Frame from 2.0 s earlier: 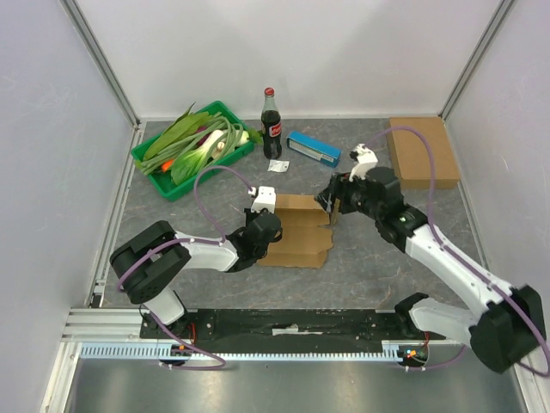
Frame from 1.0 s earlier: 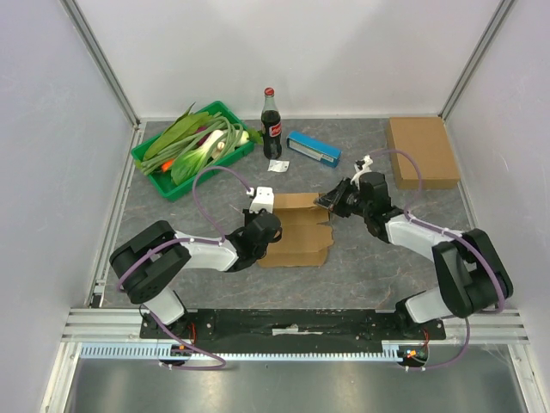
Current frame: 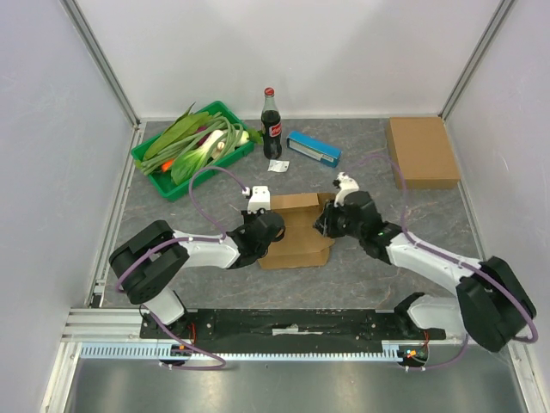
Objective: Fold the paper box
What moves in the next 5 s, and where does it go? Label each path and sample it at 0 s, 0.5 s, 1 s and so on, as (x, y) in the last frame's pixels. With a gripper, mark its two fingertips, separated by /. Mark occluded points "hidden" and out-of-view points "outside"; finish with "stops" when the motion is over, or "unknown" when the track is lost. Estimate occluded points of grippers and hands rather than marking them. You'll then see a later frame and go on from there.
robot's right gripper: (315, 224)/(319, 223) (335, 215)/(335, 215) (326, 209)/(326, 209) (318, 215)/(318, 215) (334, 210)/(334, 210) (321, 211)/(321, 211) (312, 213)/(312, 213) (329, 206)/(344, 203) (327, 204)/(340, 194) (329, 201)/(329, 201) (317, 214)/(317, 214)

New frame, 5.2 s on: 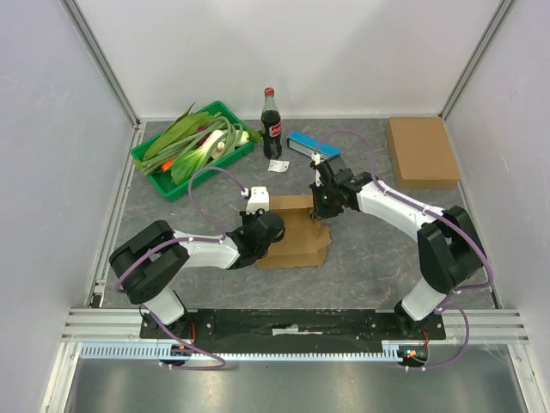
robot's right gripper: (314, 218)/(314, 218) (310, 219)/(321, 211) (321, 208)/(333, 203) (337, 209)/(349, 203) (320, 215)/(330, 206) (312, 215)/(320, 208) (311, 207)/(316, 204) (311, 207)/(315, 206) (313, 207)/(313, 207) (316, 218)/(330, 215) (320, 219)/(339, 213)

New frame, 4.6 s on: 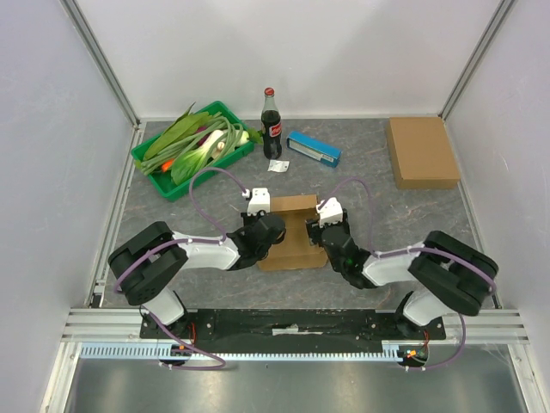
brown paper box: (293, 233) (292, 233) (291, 232) (290, 231) (292, 231) (293, 231) (294, 233) (293, 235) (289, 238) (285, 241) (281, 235)
robot's left gripper: (259, 217)/(259, 217) (259, 216)/(259, 216) (259, 216)/(259, 216) (255, 216)/(255, 216) (256, 216)/(256, 216) (257, 217)/(257, 217) (259, 218)/(259, 218) (237, 228)/(265, 226) (300, 238)/(319, 262) (304, 250)/(312, 270) (307, 248)/(307, 248)
robot's right gripper: (312, 222)/(332, 216) (321, 216)/(332, 212) (308, 208)/(319, 205) (312, 200)/(312, 200) (311, 208)/(332, 204) (324, 230)/(349, 226) (322, 249)/(332, 250) (323, 243)/(323, 243) (323, 236)/(323, 236) (328, 242)/(328, 242) (343, 207)/(361, 211)

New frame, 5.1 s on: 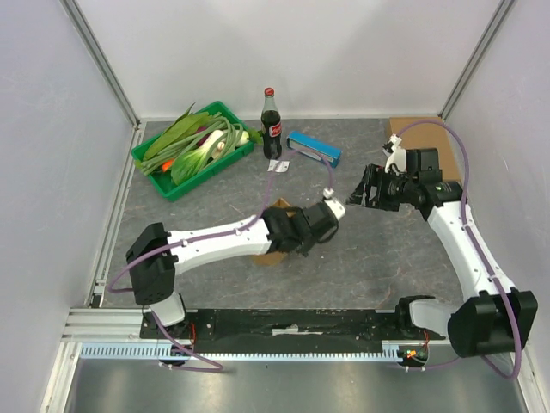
brown paper box: (279, 232) (286, 232) (294, 237) (298, 238) (304, 235) (324, 223) (334, 221) (335, 220) (328, 221) (309, 223) (288, 227)
small white packet: (278, 166) hidden hidden hidden hidden (278, 166) (278, 166) (274, 166) hidden (277, 215) (292, 249)
robot's left gripper: (303, 239)/(303, 239) (304, 207)/(304, 207) (315, 203)/(315, 203) (310, 204)/(310, 204) (280, 201)/(303, 191) (265, 169)/(280, 167) (284, 162)/(298, 171) (275, 164)/(278, 167) (264, 178)/(264, 178) (288, 230)/(288, 230) (275, 232)/(295, 235)
robot's right gripper: (347, 201)/(366, 204) (313, 238)/(331, 227) (296, 226)/(319, 214) (305, 221)/(313, 217) (329, 223)/(329, 223) (349, 215)/(349, 215) (357, 216)/(357, 216) (358, 215)/(358, 215) (352, 216)/(352, 216) (325, 213)/(325, 213) (317, 206)/(317, 206)

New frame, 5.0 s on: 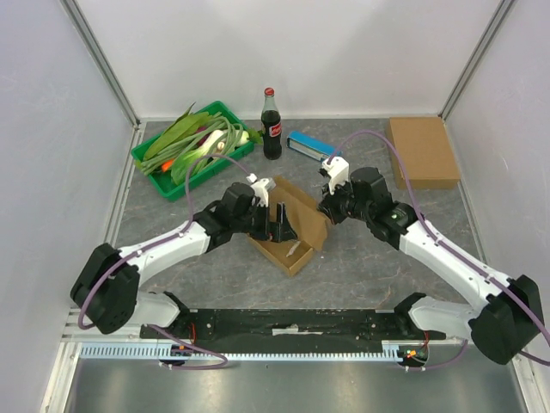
brown paper box: (288, 227) (286, 226) (290, 226) (293, 227) (293, 227) (290, 225) (291, 225) (292, 224) (294, 223) (296, 228) (298, 233)
robot's left gripper: (275, 232)/(295, 235) (236, 194)/(256, 192) (249, 200)/(259, 200) (263, 206)/(263, 206) (262, 206)/(262, 206) (261, 203)/(261, 203) (262, 194)/(262, 194) (269, 203)/(269, 203) (268, 215)/(268, 215) (270, 222)/(270, 222) (270, 223)/(270, 223)
robot's right gripper: (317, 206)/(317, 206) (313, 199)/(313, 199) (314, 195)/(314, 195) (313, 193)/(324, 185) (329, 215)/(340, 211) (325, 215)/(325, 215) (316, 194)/(316, 194) (322, 208)/(322, 208) (322, 218)/(322, 218) (312, 229)/(333, 222) (315, 234)/(339, 226)

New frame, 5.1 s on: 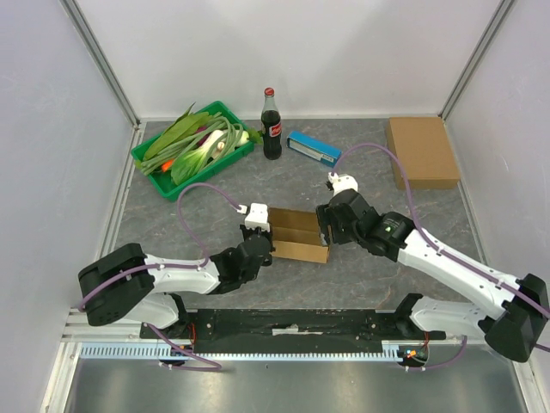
robot's left gripper: (269, 222)/(269, 222) (268, 221)/(268, 221) (268, 222)/(268, 222) (266, 224)/(266, 224) (259, 232)/(268, 233) (252, 255)/(260, 257) (294, 226)/(295, 226) (296, 241)/(297, 242) (287, 237)/(297, 240) (246, 230)/(260, 230) (253, 243)/(270, 240)
robot's right gripper: (321, 233)/(343, 226) (326, 221)/(330, 221) (328, 224)/(328, 224) (326, 228)/(326, 228) (323, 238)/(323, 238) (326, 242)/(326, 242) (323, 246)/(332, 245) (313, 249)/(332, 242) (317, 237)/(323, 236) (319, 236)/(329, 233) (326, 231)/(330, 230)

